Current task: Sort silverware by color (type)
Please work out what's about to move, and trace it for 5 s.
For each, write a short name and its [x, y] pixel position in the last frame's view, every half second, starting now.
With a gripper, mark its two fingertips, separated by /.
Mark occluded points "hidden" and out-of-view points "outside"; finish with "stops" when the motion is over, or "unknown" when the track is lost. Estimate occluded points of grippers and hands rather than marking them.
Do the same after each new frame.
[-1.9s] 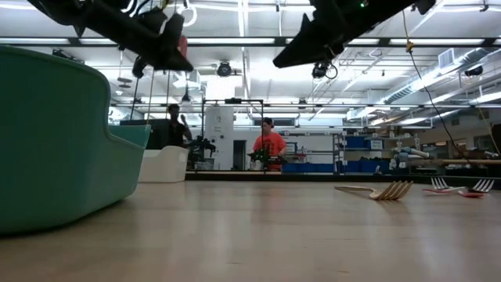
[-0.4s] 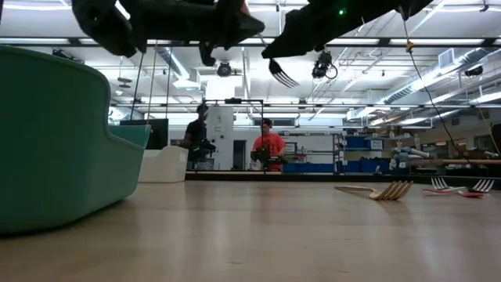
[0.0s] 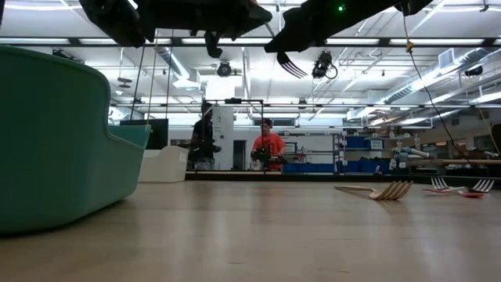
red-handled fork: [272, 35] [273, 39] [274, 45] [269, 54] [265, 63] [264, 66] [265, 65] [250, 79] [225, 103] [197, 111] [169, 114]
robot's left gripper: [268, 15]/[269, 15] [269, 20]/[269, 19] [260, 37]/[265, 34] [254, 47]/[253, 55] [254, 49]/[250, 60] [257, 52]/[253, 63] [261, 63]/[259, 69] [257, 73]/[257, 73] [221, 112]/[220, 112] [185, 116]/[185, 116] [162, 116]/[162, 116]
robot's right gripper: [266, 49]/[272, 47] [270, 51]/[270, 51] [272, 58]/[273, 58] [269, 73]/[270, 73] [260, 74]/[261, 75] [259, 70]/[259, 72] [259, 71]/[259, 73] [257, 66]/[258, 71] [270, 66]/[271, 74] [281, 70]/[282, 76] [299, 91]/[300, 97]

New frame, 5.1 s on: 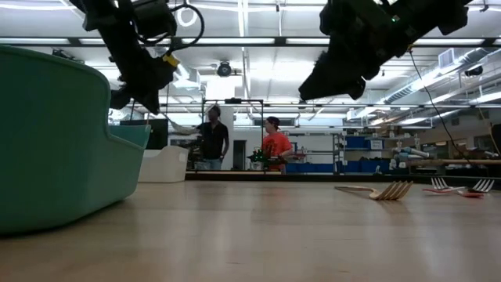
red-handled fork: [163, 114] [142, 117] [136, 140] hidden hidden hidden hidden hidden hidden hidden hidden
robot's left gripper: [158, 113]/[158, 113] [138, 114]/[138, 114] [138, 131]/[138, 131] [143, 142]/[141, 143] [146, 141]/[138, 146] [151, 123]/[144, 128] [127, 145]/[121, 148] [116, 154]/[113, 156] [121, 156]/[118, 158] [126, 157]/[121, 163] [128, 154]/[121, 162]
robot's right gripper: [299, 92]/[301, 98] [300, 92]/[301, 98] [299, 88]/[300, 94] [299, 86]/[300, 93] [299, 86]/[299, 92] [318, 119]/[318, 122] [306, 105]/[306, 108] [303, 101]/[303, 104] [300, 96]/[300, 100] stops

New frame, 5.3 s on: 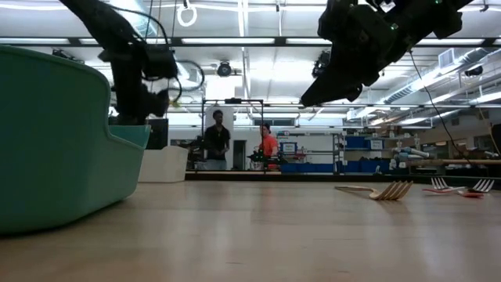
red-handled fork: [460, 188] [460, 188] [460, 188] [460, 188] [460, 188] [460, 188] [459, 188] [452, 189] [422, 178] [373, 155] [304, 117]
red-handled fork: [456, 190] [456, 190] [456, 190] [456, 190] [456, 190] [456, 190] [455, 190] [445, 189] [436, 189] [431, 189] [431, 189]
robot's left gripper: [139, 138]/[134, 145] [186, 100]/[185, 99] [200, 83]/[198, 77] [213, 43]/[209, 29] [215, 28]/[209, 13] [215, 27]/[208, 12] [214, 27]/[208, 11] [209, 35]/[203, 20] [205, 50]/[200, 37] [212, 75]/[209, 66] [234, 70]/[239, 63]
robot's right gripper: [302, 100]/[302, 104] [344, 146]/[344, 147] [386, 144]/[383, 145] [431, 150]/[423, 150] [443, 161]/[433, 160] [472, 184]/[463, 182] [480, 200]/[470, 197] [460, 196]/[460, 196] [439, 187]/[438, 187] [367, 161]/[367, 161] [292, 114]/[292, 114]

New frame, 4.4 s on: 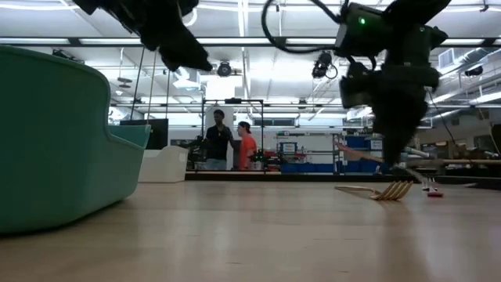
red-handled fork: [387, 163] [318, 124] [282, 94] [268, 70] [268, 69] [267, 68] [244, 79] [221, 89] [198, 99] [176, 109] [154, 118]
robot's left gripper: [210, 66]/[206, 55] [228, 76]/[232, 70] [250, 55]/[259, 47] [258, 57]/[269, 49] [262, 54]/[267, 50] [267, 54]/[267, 54] [261, 72]/[261, 72] [243, 84]/[243, 84] [205, 88]/[205, 88] [183, 93]/[183, 93] [175, 106]/[175, 106]
robot's right gripper: [392, 167]/[392, 168] [301, 125]/[301, 125] [273, 83]/[273, 83] [264, 68]/[265, 69] [263, 62]/[264, 62] [263, 64]/[263, 65] [264, 75]/[270, 81] [271, 91]/[278, 95] [271, 92]/[276, 96] [272, 91]/[276, 95] [269, 86]/[274, 91]

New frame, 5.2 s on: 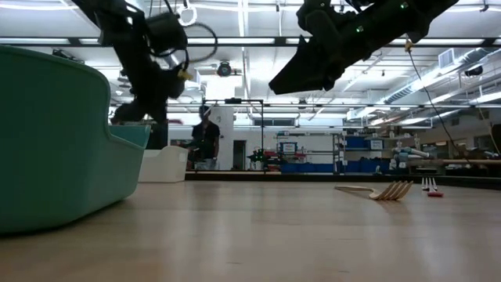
red-handled fork: [145, 122] [133, 143] hidden hidden hidden hidden hidden hidden hidden hidden hidden
robot's left gripper: [165, 122]/[165, 122] [154, 144]/[153, 145] [155, 157]/[152, 159] [161, 146]/[155, 151] [179, 125]/[173, 131] [194, 116]/[188, 123] [204, 105]/[198, 113] [218, 86]/[216, 93] [218, 85]/[220, 88] [217, 84]/[221, 83] [218, 86]/[224, 81]
robot's right gripper: [270, 86]/[274, 92] [271, 88]/[274, 93] [271, 88]/[274, 93] [271, 88]/[274, 93] [279, 104]/[282, 107] stops

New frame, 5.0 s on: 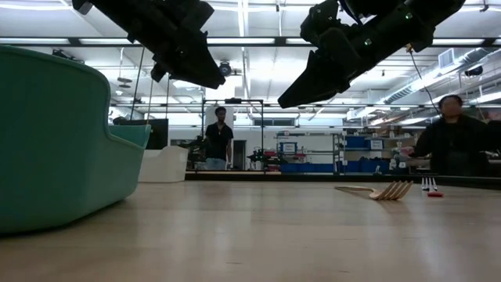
robot's left gripper: [218, 86]/[224, 81] [218, 86]/[223, 82] [218, 84]/[224, 80] [218, 84]/[223, 80] [214, 89]/[220, 85] [212, 93]/[217, 89] [205, 99]/[210, 96] [199, 105]/[203, 102] [199, 104]/[204, 101] [201, 103]/[205, 100] [206, 98]/[207, 94]
robot's right gripper: [279, 102]/[280, 106] [276, 78]/[278, 85] [297, 95]/[298, 104] [356, 146]/[351, 149] [406, 167]/[396, 168] [409, 183]/[404, 182] [397, 191]/[396, 190] [383, 188]/[386, 187] [358, 181]/[362, 181] [357, 200]/[360, 197] [360, 197]/[360, 197]

